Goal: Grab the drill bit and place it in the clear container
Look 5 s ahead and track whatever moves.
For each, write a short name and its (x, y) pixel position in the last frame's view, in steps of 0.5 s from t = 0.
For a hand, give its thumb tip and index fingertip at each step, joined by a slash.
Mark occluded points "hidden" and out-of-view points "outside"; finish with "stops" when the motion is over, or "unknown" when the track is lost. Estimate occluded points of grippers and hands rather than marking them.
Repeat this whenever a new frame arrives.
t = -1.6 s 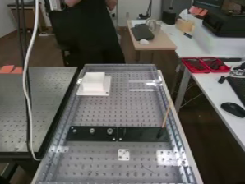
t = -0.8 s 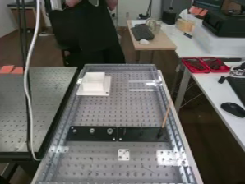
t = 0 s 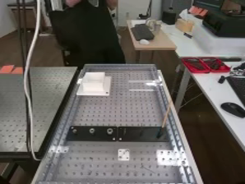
five-fingered robot hand: (96, 6)/(145, 0) (95, 8)/(145, 0) (94, 10)/(145, 0) (94, 11)/(145, 0) (95, 13)/(147, 0) (98, 22)/(154, 1) (109, 69)/(152, 56) (113, 87)/(153, 83) (118, 105)/(154, 110) (128, 115)/(154, 120) (137, 118)/(150, 120)
human hand, in black glove on the left: outside outside outside outside outside outside (112, 15)/(120, 13) (114, 21)/(122, 20) (116, 28)/(124, 27) (117, 32)/(124, 31) (119, 33)/(124, 33)
human hand, bare on the right: outside outside outside outside outside outside (126, 27)/(123, 33) (123, 34)/(122, 39) (119, 41)/(121, 45) stops

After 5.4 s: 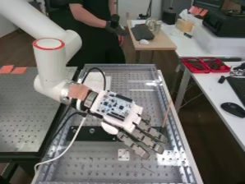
five-fingered robot hand: (140, 120)/(149, 121) (143, 122)/(151, 122) (143, 123)/(151, 123) (143, 124)/(151, 124) (143, 125)/(150, 125) (143, 125)/(149, 125) (143, 125)/(149, 125) (143, 125)/(149, 125) (143, 125)/(149, 125) (145, 124)/(153, 124) (147, 118)/(156, 119)
human hand, in black glove on the left: (121, 35)/(125, 34) (122, 36)/(126, 36) (123, 37)/(127, 36) (123, 37)/(128, 37) (124, 38)/(128, 37) (124, 38)/(128, 37) (124, 38)/(128, 37) (124, 38)/(128, 37) (124, 38)/(128, 37) (125, 37)/(129, 37) (125, 32)/(130, 32)

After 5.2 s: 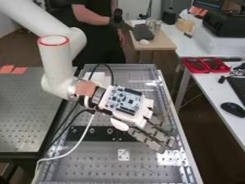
five-fingered robot hand: (148, 114)/(157, 116) (146, 84)/(156, 82) (143, 63)/(152, 60) (139, 52)/(148, 47) (137, 53)/(146, 48) (137, 61)/(145, 57) (136, 69)/(144, 66) (139, 69)/(147, 67) (143, 68)/(151, 65) (144, 68)/(156, 65) (143, 69)/(162, 66)
human hand, in black glove on the left: (125, 29)/(130, 28) (125, 19)/(130, 17) (124, 13)/(129, 12) (123, 11)/(128, 10) (122, 13)/(127, 12) (122, 17)/(127, 17) (122, 21)/(127, 21) (123, 22)/(128, 21) (125, 21)/(130, 21) (126, 21)/(132, 20) (125, 21)/(133, 20)

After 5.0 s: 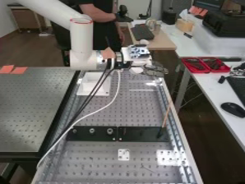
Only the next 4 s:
five-fingered robot hand: (143, 69)/(162, 66) (136, 70)/(163, 67) (126, 67)/(159, 62) (116, 61)/(153, 53) (110, 54)/(149, 45) (106, 48)/(146, 38) stops
human hand, in black glove on the left: (125, 21)/(133, 20) (123, 21)/(131, 19) (118, 17)/(127, 15) (114, 12)/(123, 9) (112, 9)/(122, 6) stops
human hand, bare on the right: (121, 39)/(123, 43) (121, 34)/(123, 38) (118, 22)/(123, 21) (127, 28)/(134, 26) (134, 34)/(141, 34) (133, 33)/(141, 34) (134, 33)/(142, 33) (134, 33)/(143, 33) (135, 33)/(144, 31)

